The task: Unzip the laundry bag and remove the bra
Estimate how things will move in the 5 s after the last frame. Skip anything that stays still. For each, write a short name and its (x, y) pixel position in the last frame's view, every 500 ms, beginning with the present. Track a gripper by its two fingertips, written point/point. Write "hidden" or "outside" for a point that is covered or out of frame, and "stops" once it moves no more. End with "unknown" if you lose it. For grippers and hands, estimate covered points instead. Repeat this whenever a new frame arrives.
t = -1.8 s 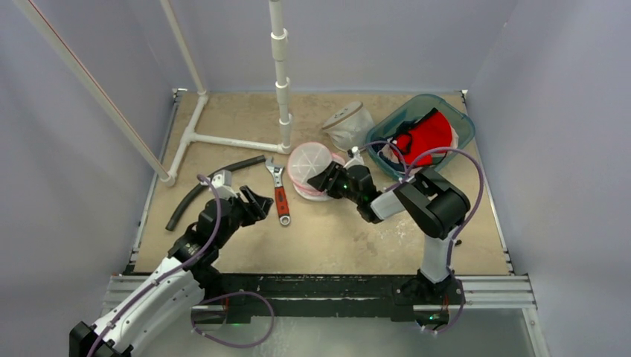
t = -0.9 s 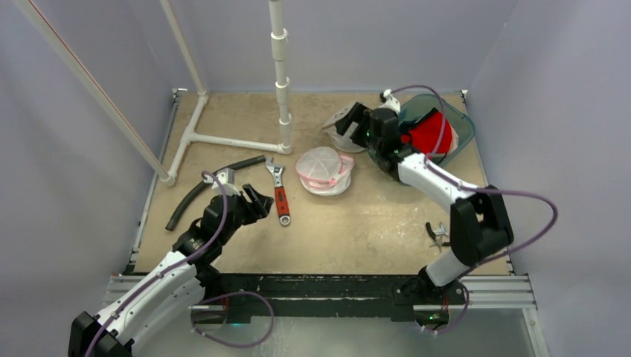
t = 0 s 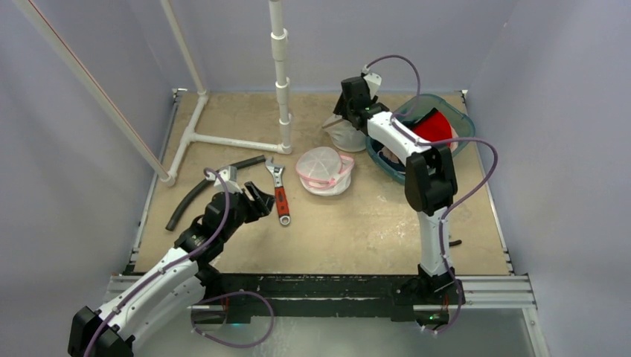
white mesh laundry bag with beige trim: (347, 129) (348, 102) (345, 83) (331, 138) (322, 238) (327, 241) stops
white mesh laundry bag with pink trim: (324, 171) (324, 171) (324, 171) (324, 171) (324, 171) (324, 171) (324, 171) (322, 170) (315, 167) (319, 156) (321, 143)
robot's left gripper: (259, 201)/(274, 197) (259, 200)/(273, 196) (256, 192)/(270, 188) (252, 192)/(266, 188) (256, 204)/(270, 200) (258, 204)/(272, 200) (268, 206)/(280, 203) (274, 208)/(286, 206) (274, 210)/(286, 208) stops
robot's right gripper: (342, 108)/(357, 114) (351, 109)/(351, 109) (361, 39)/(361, 39) (341, 133)/(341, 133) (337, 228)/(337, 228) (337, 216)/(349, 203) (344, 195)/(364, 198) (337, 178)/(356, 187) (327, 165)/(340, 172) (341, 156)/(342, 156) (338, 138)/(346, 141)

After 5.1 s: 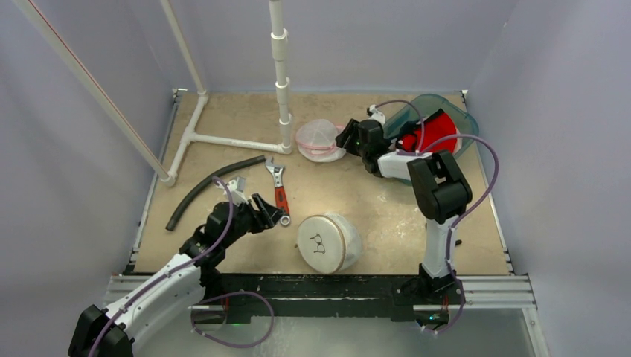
white mesh laundry bag with beige trim: (328, 243) (328, 243) (328, 243) (328, 243) (326, 242) (324, 239) (322, 237) (316, 230) (305, 216) (294, 202) (287, 198)
robot's left gripper: (271, 213)/(283, 210) (268, 209)/(281, 206) (270, 208)/(282, 207) (271, 212)/(282, 210) (266, 216)/(277, 213) (269, 200)/(286, 200) (297, 201)/(304, 217) (309, 229)/(310, 235) (308, 218)/(308, 219) (283, 189)/(283, 189) (274, 186)/(274, 186)
robot's right gripper: (338, 137)/(350, 142) (336, 112)/(355, 115) (334, 203)/(345, 192) (333, 237)/(343, 228) (327, 225)/(327, 225) (329, 212)/(329, 212) (333, 227)/(333, 227) (330, 228)/(330, 228) (329, 214)/(337, 196) (338, 199)/(348, 190) (312, 214)/(320, 208)

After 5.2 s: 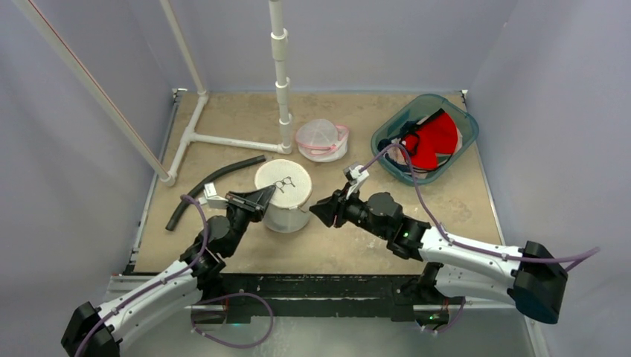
white mesh laundry bag with beige trim: (284, 195) (285, 196) (284, 197) (284, 197) (289, 198) (303, 198) (321, 193) (321, 195) (321, 196) (320, 196) (317, 193)
robot's left gripper: (273, 186)/(273, 186) (274, 186)/(274, 185) (273, 188)/(273, 187) (272, 189)/(272, 188) (278, 190)/(279, 190) (294, 190)/(294, 189) (308, 174)/(320, 165) (284, 200)/(295, 183) (308, 211)/(315, 202) (311, 205)/(318, 197) (303, 188)/(304, 187)
robot's right gripper: (310, 207)/(316, 203) (303, 208)/(310, 202) (298, 211)/(304, 206) (300, 209)/(300, 209) (312, 207)/(312, 207) (335, 206)/(335, 206) (345, 205)/(345, 205) (339, 206)/(339, 206) (336, 204)/(336, 204) stops

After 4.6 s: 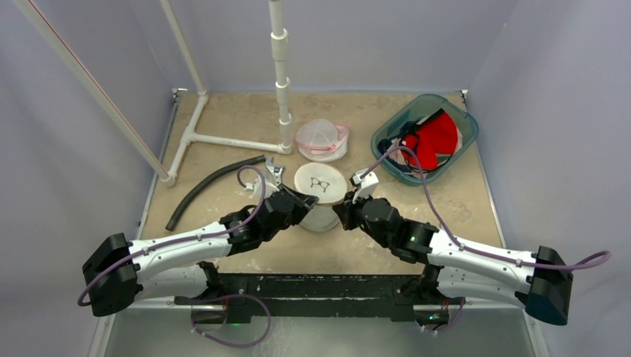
white mesh laundry bag with beige trim: (320, 196) (316, 191) (316, 187) (320, 184) (341, 192) (344, 209) (343, 221) (343, 220) (340, 210) (328, 193) (320, 186)
robot's left gripper: (313, 200)/(316, 197) (299, 184)/(300, 183) (300, 186)/(301, 185) (304, 174)/(305, 173) (312, 163)/(316, 162) (284, 180)/(296, 170) (318, 198)/(332, 184) (335, 204)/(345, 193) (339, 196)/(340, 196) (314, 173)/(315, 172) (307, 175)/(307, 174)
robot's right gripper: (334, 205)/(334, 205) (331, 203)/(331, 203) (340, 201)/(340, 201) (349, 198)/(349, 198) (351, 193)/(351, 193) (343, 200)/(343, 200) (345, 209)/(345, 209) (345, 209)/(345, 209) (343, 210)/(343, 210) (341, 205)/(341, 205) (348, 204)/(348, 204)

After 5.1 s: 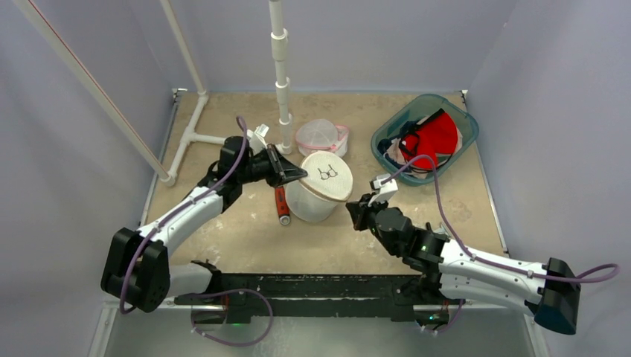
white mesh laundry bag with beige trim: (318, 185) (319, 196) (320, 196) (320, 195) (320, 191) (320, 186) (321, 183) (325, 187) (330, 199) stops
robot's left gripper: (305, 173)/(306, 173) (280, 172)/(293, 162) (301, 205)/(313, 189) (325, 208)/(337, 193) (331, 192)/(332, 191) (317, 177)/(318, 176) (309, 182)/(309, 181) (305, 176)/(313, 171) (304, 188)/(314, 177) (326, 205)/(341, 192) (339, 193)/(339, 192)

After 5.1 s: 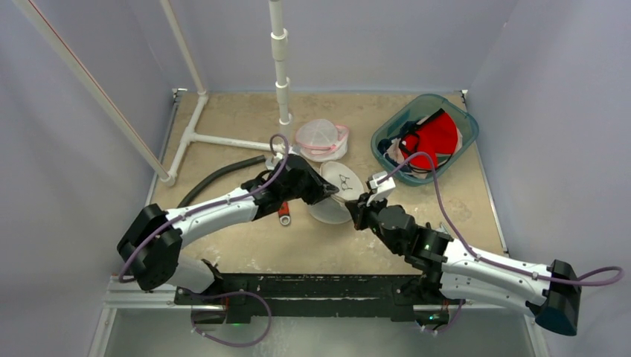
white mesh laundry bag with beige trim: (333, 192) (326, 183) (319, 184) (325, 202) (326, 201) (328, 197) (328, 194) (322, 190) stops
robot's left gripper: (335, 189)/(336, 188) (320, 177)/(321, 176) (308, 178)/(309, 177) (290, 173)/(301, 163) (324, 204)/(340, 192) (335, 189)/(336, 188) (332, 182)/(333, 182) (323, 182)/(324, 182) (312, 179)/(313, 180) (322, 188)/(323, 189) (319, 189)/(320, 190)
robot's right gripper: (347, 201)/(347, 201) (348, 199)/(348, 199) (349, 197)/(349, 197) (351, 198)/(351, 198) (350, 199)/(350, 199) (349, 199)/(349, 199) (341, 202)/(354, 197) (339, 195)/(362, 189) (347, 172)/(367, 170) (330, 161)/(350, 164) (326, 174)/(342, 181)

